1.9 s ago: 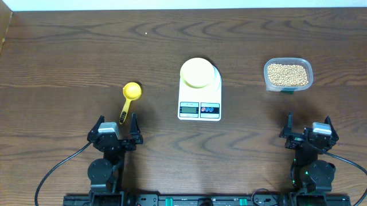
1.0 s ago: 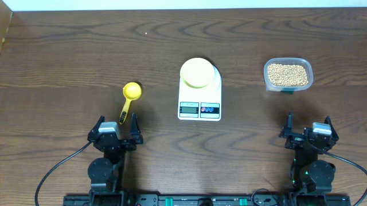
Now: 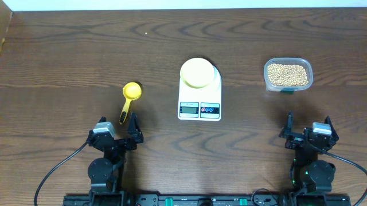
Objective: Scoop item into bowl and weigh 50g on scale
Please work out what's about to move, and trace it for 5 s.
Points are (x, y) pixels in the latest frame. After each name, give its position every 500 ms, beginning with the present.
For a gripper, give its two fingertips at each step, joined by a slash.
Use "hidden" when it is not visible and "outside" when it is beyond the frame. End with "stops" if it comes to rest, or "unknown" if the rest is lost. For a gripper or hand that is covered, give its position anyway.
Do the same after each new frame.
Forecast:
robot's left gripper: (106, 117)/(133, 114) (104, 117)/(132, 113) (97, 111)/(126, 106) (84, 78)/(115, 70) (82, 68)/(110, 55) (99, 77)/(122, 63) (95, 75)/(120, 65) (96, 80)/(121, 73) (97, 78)/(122, 76) (107, 82)/(126, 83) (120, 86)/(135, 88)

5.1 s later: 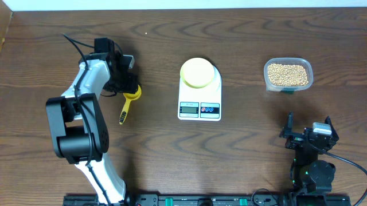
yellow measuring scoop: (130, 99) (130, 99) (130, 99) (135, 96) (143, 75) (150, 53) (156, 40) (160, 29) (164, 27) (169, 31) (171, 28)
robot's left gripper: (122, 86)/(137, 88) (124, 87)/(135, 88) (125, 88)/(132, 89) (128, 87)/(129, 87) (118, 47)/(119, 47) (138, 41)/(139, 41) (141, 28)/(142, 27) (149, 28)/(150, 27) (151, 28)/(152, 28) (159, 30)/(160, 29) (160, 25)/(160, 24)
robot's right gripper: (291, 112)/(326, 118) (291, 112)/(326, 118) (291, 112)/(326, 118) (291, 112)/(326, 118) (291, 112)/(326, 118) (291, 112)/(326, 118) (291, 112)/(326, 118) (291, 112)/(326, 118) (291, 112)/(326, 118) (275, 111)/(309, 107) (263, 87)/(296, 73)

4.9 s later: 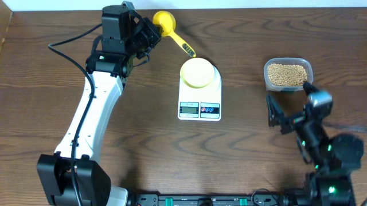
yellow measuring scoop: (171, 30) (171, 19) (170, 13) (185, 21) (194, 23) (197, 27) (200, 28) (201, 29) (200, 30) (202, 32) (213, 29)
robot's left gripper: (160, 27)/(160, 27) (160, 18)/(160, 18) (160, 16)/(160, 15) (176, 23)/(176, 22) (185, 26)/(185, 25) (188, 31)/(189, 30) (191, 32)/(192, 31) (192, 32)/(192, 31) (192, 32)/(192, 31) (191, 36)/(194, 28) (188, 33)/(192, 26)
robot's right gripper: (267, 94)/(300, 82) (239, 54)/(262, 36) (207, 49)/(224, 30) (208, 36)/(217, 27) (204, 35)/(210, 30) (202, 34)/(207, 31) (202, 34)/(206, 31) (201, 36)/(203, 34) (203, 35)/(203, 35) (206, 35)/(206, 35) (216, 33)/(216, 33)

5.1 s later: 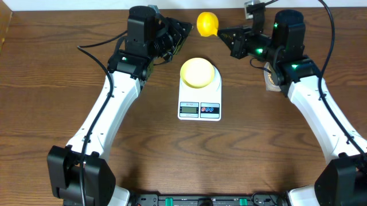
yellow measuring scoop: (215, 28) (216, 26) (209, 27) (207, 25) (205, 24) (203, 26) (201, 25) (201, 26) stops
robot's left gripper: (187, 32)/(191, 25) (186, 31)/(191, 26) (190, 28)/(196, 23) (192, 29)/(197, 24) (191, 29)/(197, 24) (191, 26)/(192, 25) (189, 24)/(189, 24) (188, 28)/(189, 28) stops
robot's right gripper: (219, 32)/(219, 32) (220, 30)/(220, 30) (209, 33)/(209, 33) (212, 28)/(212, 28) (211, 27)/(211, 27) (209, 30)/(209, 30) (206, 33)/(210, 31) (205, 33)/(209, 31) stops

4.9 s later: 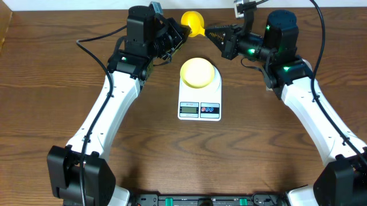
yellow measuring scoop: (201, 28) (202, 30) (221, 28) (239, 27) (246, 29) (251, 34) (256, 38) (256, 43) (256, 45) stops
robot's left gripper: (189, 29)/(190, 28) (186, 30)/(189, 26) (181, 30)/(191, 24) (164, 41)/(188, 35) (159, 47)/(184, 41) (158, 46)/(185, 47) (162, 53)/(191, 60) (185, 75)/(212, 85) (200, 96)/(226, 108) (202, 102)/(225, 115) (211, 106)/(229, 126)
robot's right gripper: (206, 32)/(206, 32) (210, 34)/(210, 34) (221, 33)/(221, 33) (244, 31)/(244, 31) (250, 31)/(250, 31) (254, 39)/(254, 39) (258, 41)/(258, 41) (257, 46)/(257, 46) stops

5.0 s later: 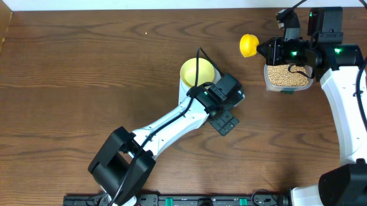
robot's left gripper: (211, 106)/(229, 126) (208, 107)/(224, 128) (207, 107)/(222, 128) (207, 108)/(222, 129) (205, 109)/(220, 129) stops

